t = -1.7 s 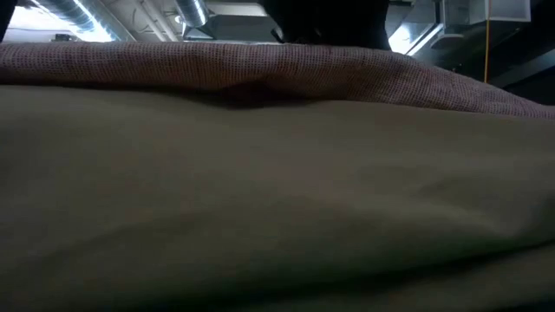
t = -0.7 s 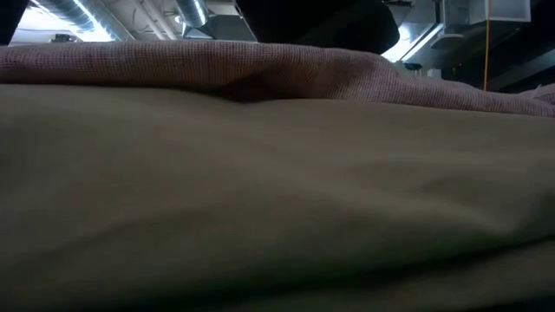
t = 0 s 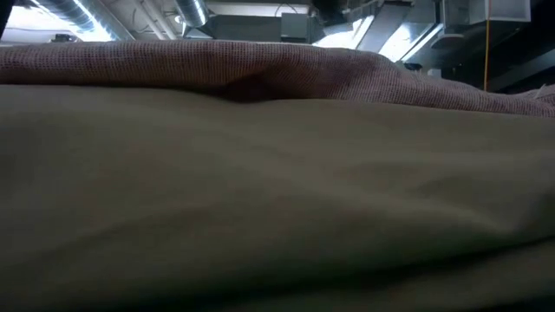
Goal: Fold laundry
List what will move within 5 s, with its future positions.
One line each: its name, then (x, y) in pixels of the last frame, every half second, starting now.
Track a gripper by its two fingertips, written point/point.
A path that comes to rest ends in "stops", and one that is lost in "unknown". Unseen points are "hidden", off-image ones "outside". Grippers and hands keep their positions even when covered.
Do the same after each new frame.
left gripper: outside outside outside (97, 74)/(114, 69) (101, 74)/(119, 69) (104, 74)/(121, 69) (104, 74)/(120, 69) (104, 74)/(118, 70) (104, 74)/(117, 71) (108, 74)/(120, 71) (113, 74)/(125, 71)
right gripper: outside outside outside (403, 97)/(425, 100) (406, 101)/(428, 103) (410, 105)/(432, 107) (402, 99)/(424, 102) (401, 97)/(422, 99) (403, 97)/(423, 99) (413, 98)/(432, 100) (428, 101)/(447, 103)

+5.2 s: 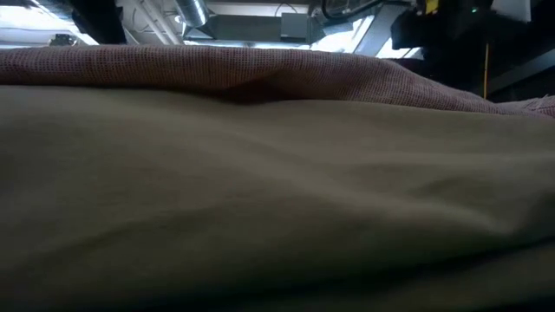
left gripper: (114, 74)/(127, 71) (119, 74)/(131, 71) (120, 74)/(132, 71) (121, 74)/(134, 71) (134, 76)/(152, 75) (106, 81)/(126, 81) (103, 81)/(125, 81) (107, 79)/(129, 79) stops
right gripper: (434, 102)/(453, 104) (416, 102)/(435, 103) (416, 101)/(435, 103) (421, 100)/(434, 100) (431, 68)/(442, 62) (473, 86)/(484, 81) (499, 88)/(512, 86) (522, 87)/(537, 86) (490, 91)/(509, 92) (421, 98)/(446, 101) (416, 102)/(442, 104)

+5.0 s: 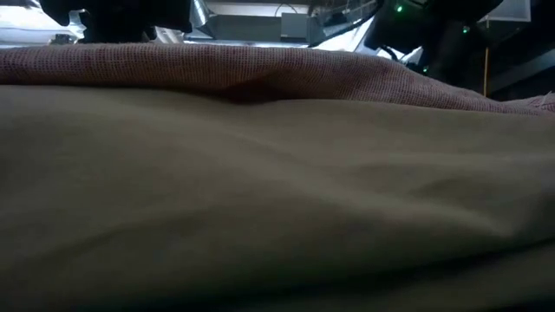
pink woven cloth: (265, 75) (265, 75) (265, 75) (265, 75) (265, 75) (265, 75) (265, 75) (270, 74) (299, 70) (330, 61) (344, 55)
left gripper: (111, 78)/(133, 78) (111, 78)/(133, 78) (111, 78)/(133, 78) (111, 78)/(133, 78) (111, 78)/(133, 78) (111, 78)/(133, 78) (111, 78)/(133, 78) (110, 78)/(132, 78) (107, 78)/(129, 78) (101, 78)/(122, 78) (93, 79)/(114, 79)
right gripper: (416, 102)/(442, 104) (416, 102)/(442, 104) (395, 94)/(418, 95) (416, 101)/(442, 102) (401, 92)/(427, 94) (350, 83)/(377, 84) (367, 87)/(386, 88) (371, 79)/(381, 81) (338, 41)/(347, 44) outside outside

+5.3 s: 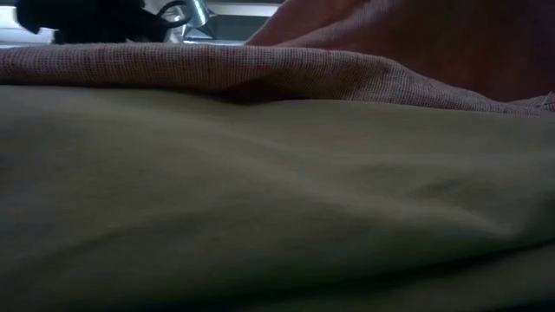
left gripper: (91, 80)/(113, 80) (106, 80)/(127, 80) (91, 78)/(113, 78) (21, 70)/(39, 68) outside outside outside outside outside outside outside

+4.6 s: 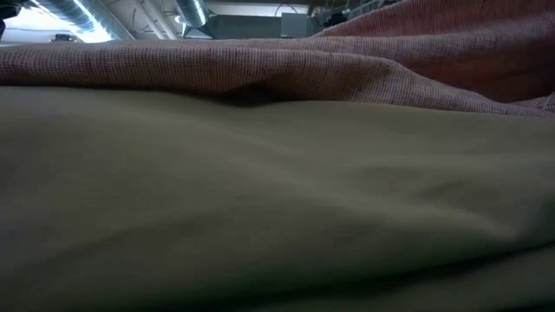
pink woven cloth: (344, 61) (344, 61) (315, 53) (300, 59) (303, 70) (312, 69) (339, 64) (312, 72) stops
left gripper: outside outside outside (40, 22)/(48, 19) (73, 30)/(82, 28) (53, 36)/(62, 34) outside outside outside outside outside

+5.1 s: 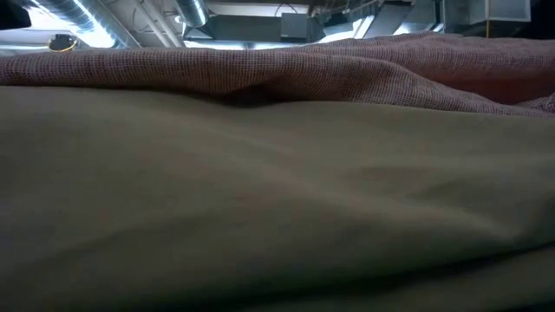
pink woven cloth: (312, 70) (312, 70) (312, 70) (314, 66) (292, 59) (266, 67) (273, 74) (308, 72) (293, 49) (304, 57) (319, 58)
left gripper: outside outside outside outside (30, 15)/(40, 12) (99, 19)/(110, 16) (84, 31)/(94, 28) (0, 61)/(5, 57) outside outside outside
right gripper: outside outside outside outside (441, 33)/(450, 37) (399, 68)/(408, 70) (388, 72)/(399, 74) (445, 51)/(454, 55) outside outside outside

